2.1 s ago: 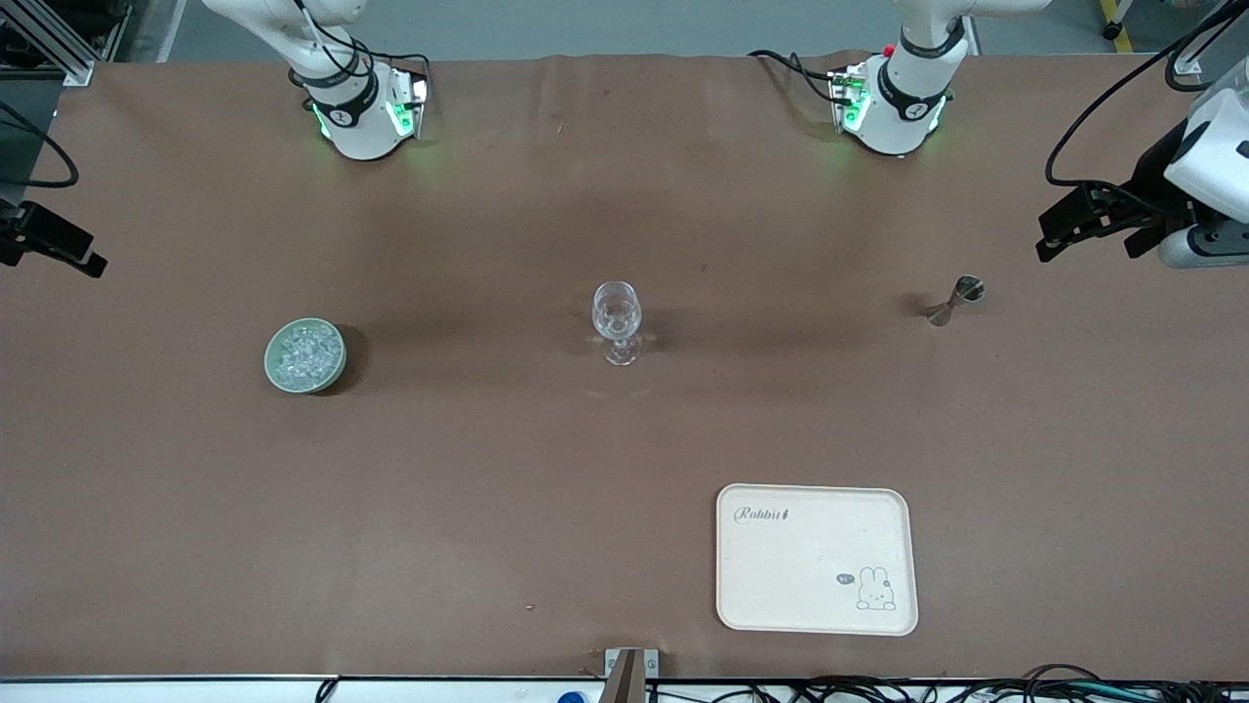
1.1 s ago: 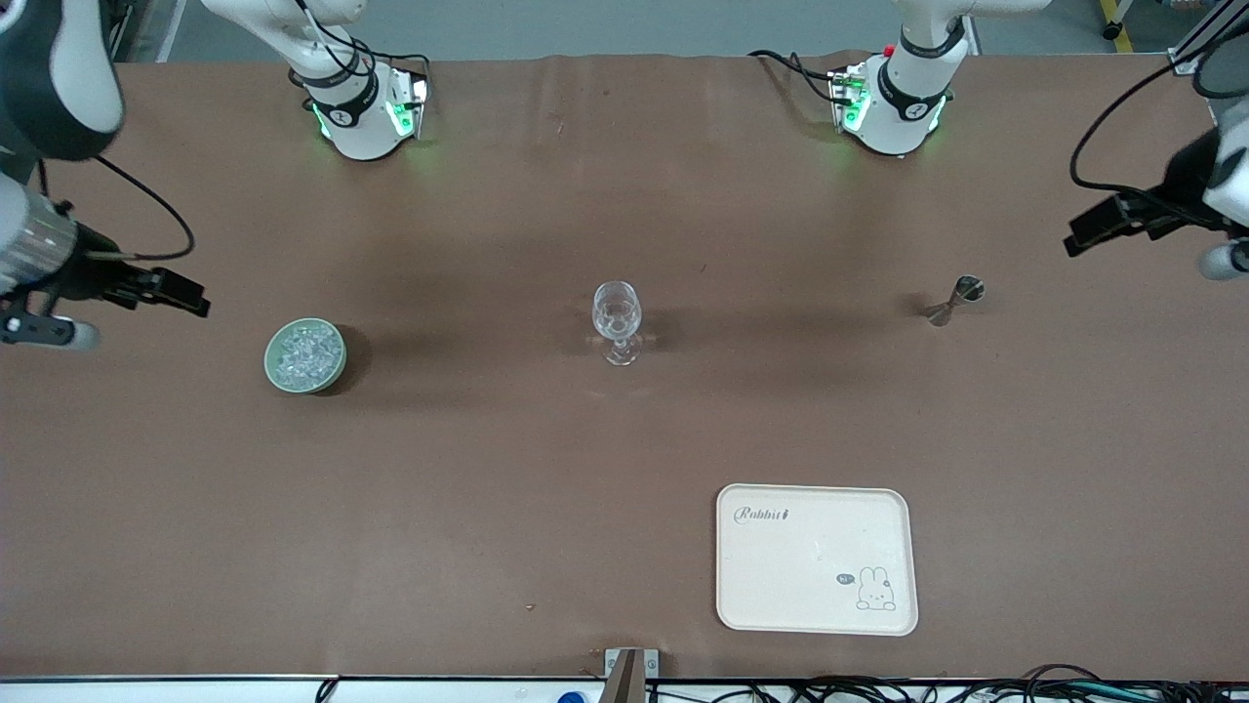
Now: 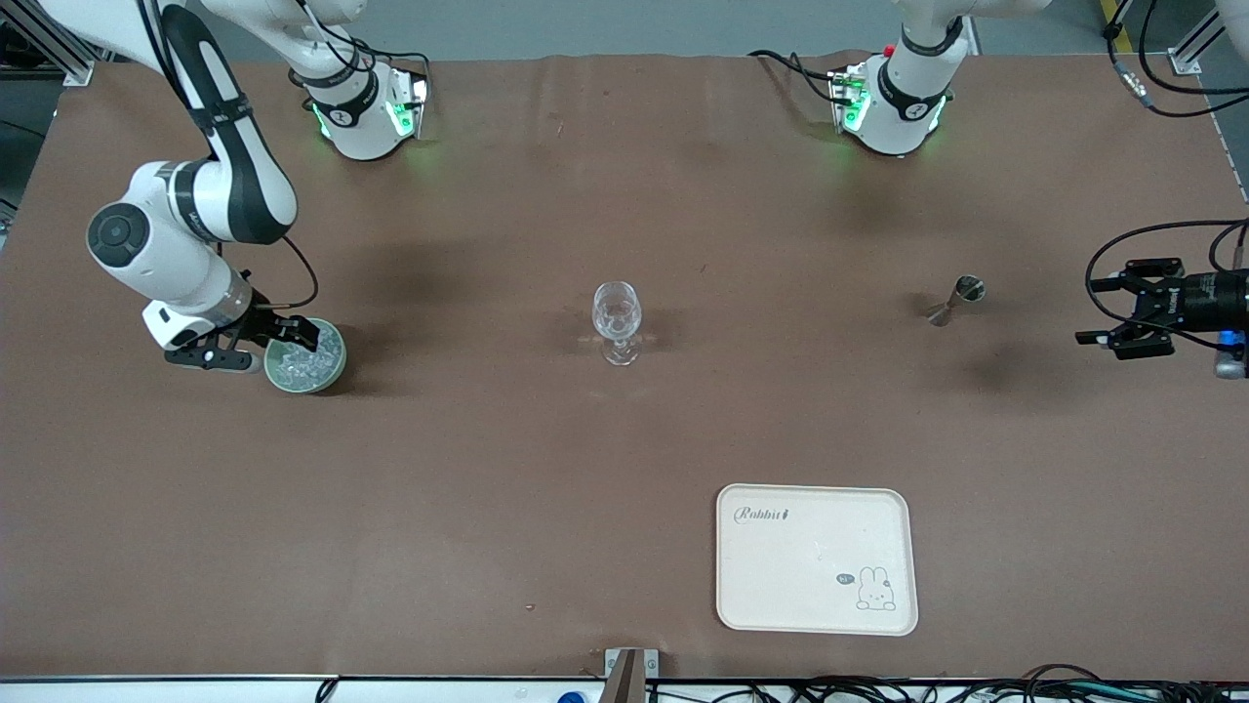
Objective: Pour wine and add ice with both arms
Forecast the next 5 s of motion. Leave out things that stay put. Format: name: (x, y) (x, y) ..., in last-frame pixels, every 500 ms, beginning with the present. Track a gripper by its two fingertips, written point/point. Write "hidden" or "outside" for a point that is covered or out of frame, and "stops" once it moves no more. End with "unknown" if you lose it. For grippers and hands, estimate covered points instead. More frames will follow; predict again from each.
metal jigger: (954, 301) (954, 301) (954, 301) (954, 301) (954, 301) (950, 303) (930, 312) (909, 321) (853, 322) (753, 312) (685, 307)
clear ice cube: (308, 353) (308, 353) (308, 353) (308, 353) (308, 353) (293, 351) (212, 341) (131, 330) (72, 314) (41, 290) (22, 276)
robot's left gripper: (1077, 337)/(1086, 289) (1033, 331)/(1039, 282) (995, 325)/(997, 278) (966, 329)/(964, 284) (951, 322)/(948, 284) (945, 312)/(943, 289) (955, 300)/(953, 290) (928, 322)/(927, 311) (848, 320)/(849, 308) (731, 313)/(734, 302) (666, 319)/(669, 307)
robot's right gripper: (264, 341)/(310, 345) (284, 346)/(319, 350) (286, 350)/(319, 353) (291, 350)/(316, 352) (293, 351)/(313, 353) (294, 351)/(309, 353) (269, 350)/(286, 352) (169, 334)/(189, 337) (37, 278)/(61, 282) (26, 260)/(52, 264) (28, 261)/(53, 265)

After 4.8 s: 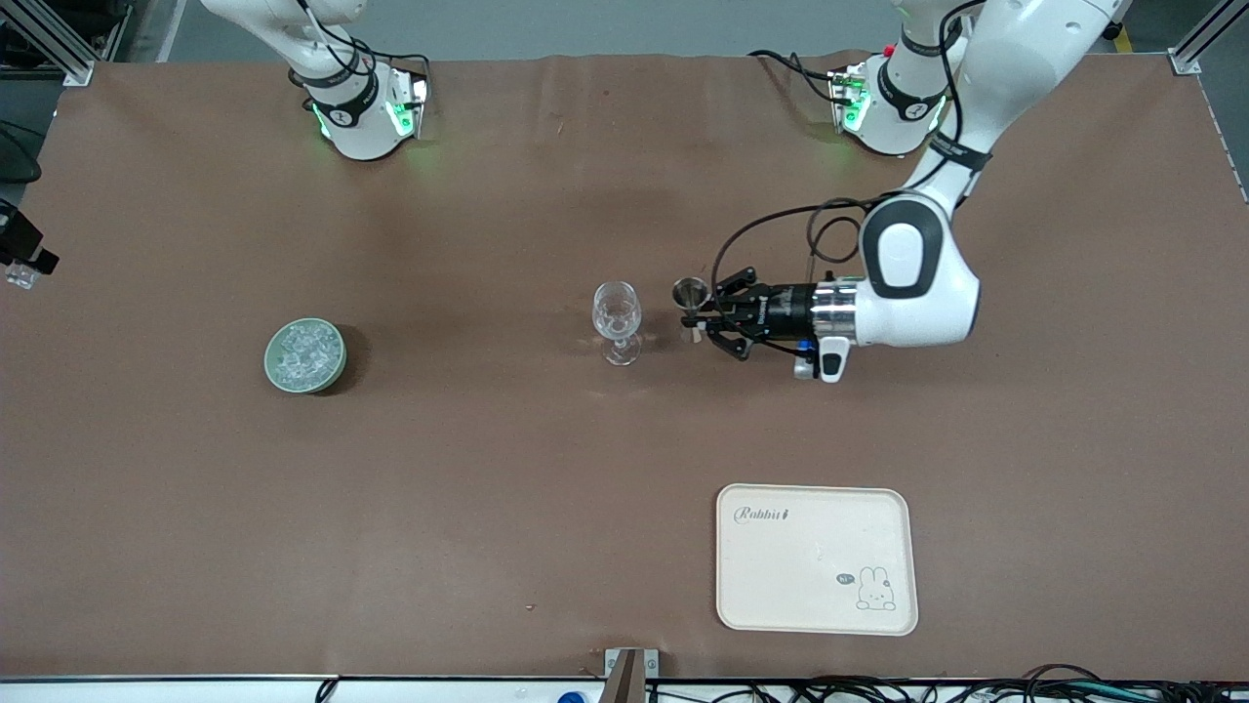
metal jigger: (691, 307) (676, 307) (661, 307) (646, 307) (646, 303) (644, 301) (677, 316) (775, 347) (874, 347) (928, 383) (922, 473)
clear ice cube: (21, 275) (23, 277) (25, 278) (27, 279) (27, 279) (29, 279) (77, 279) (220, 275) (422, 272) (565, 282) (616, 300)
robot's left gripper: (684, 319)/(687, 307) (659, 321)/(661, 310) (656, 326)/(660, 315) (648, 324)/(653, 313) (647, 321)/(653, 311) (646, 320)/(651, 310) (662, 324)/(666, 313) (765, 369)/(766, 356) (881, 352)/(881, 340) (922, 379)/(919, 368) (919, 487)/(914, 473)
robot's right gripper: (26, 261)/(51, 265) (29, 262)/(55, 266) (28, 264)/(54, 269) (32, 265)/(57, 269) (32, 265)/(58, 269) (34, 265)/(59, 269) (56, 264)/(81, 268) (219, 259)/(242, 266) (446, 268)/(466, 276) (556, 270)/(575, 278) (587, 288)/(604, 296)

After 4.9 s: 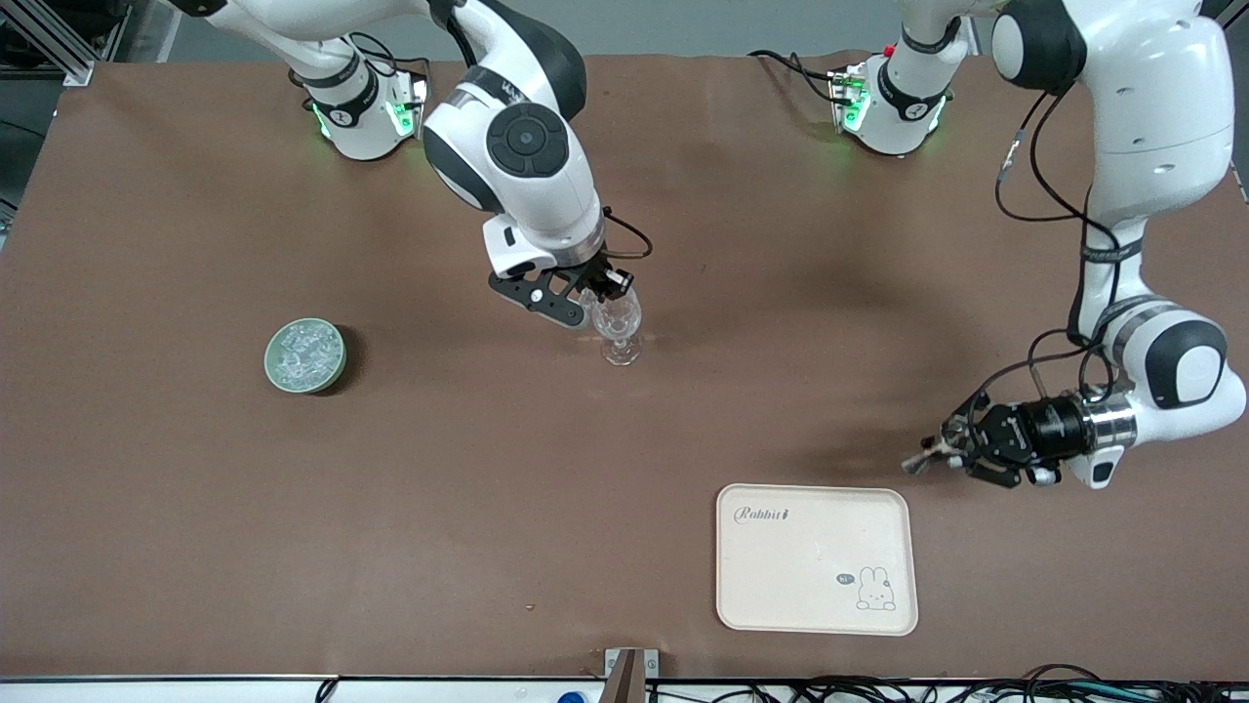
metal jigger: (933, 449) (887, 545) (842, 559) (827, 560) stops
robot's left gripper: (927, 459)/(922, 446) (878, 557)/(871, 544) (836, 574)/(829, 563) (830, 577)/(816, 557) (859, 596)/(823, 544) (866, 588)/(835, 529) (876, 567)/(859, 507) (951, 581)/(928, 518) (1039, 550)/(1041, 495) (1070, 485)/(1123, 455) (1094, 379)/(1171, 367)
robot's right gripper: (584, 288)/(601, 295) (595, 290)/(612, 297) (599, 291)/(616, 298) (600, 290)/(617, 297) (598, 290)/(619, 299) (589, 286)/(627, 302) (495, 296)/(556, 322) (236, 339)/(308, 368) (18, 298)/(101, 318) outside/(69, 281) outside/(74, 293)

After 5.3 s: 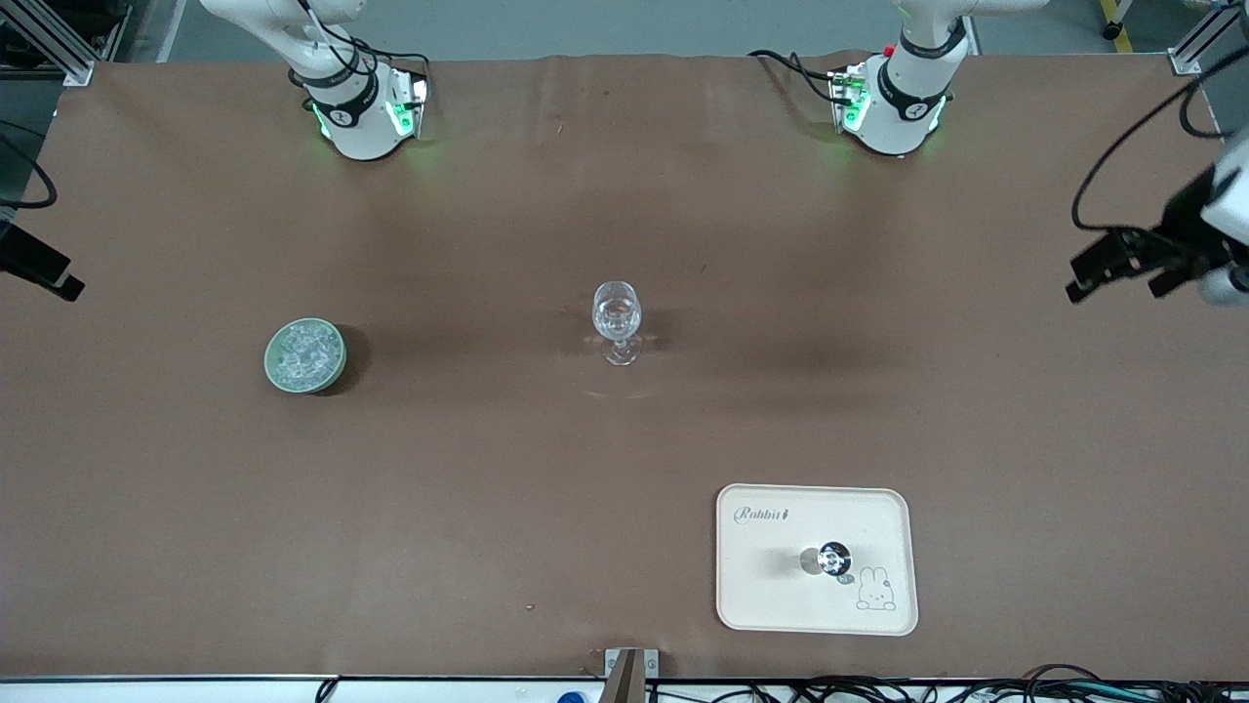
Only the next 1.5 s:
robot's left gripper: (1074, 301)/(1149, 296) (1040, 258)/(1116, 257) (1041, 292)/(1119, 290) (1037, 290)/(1114, 287)

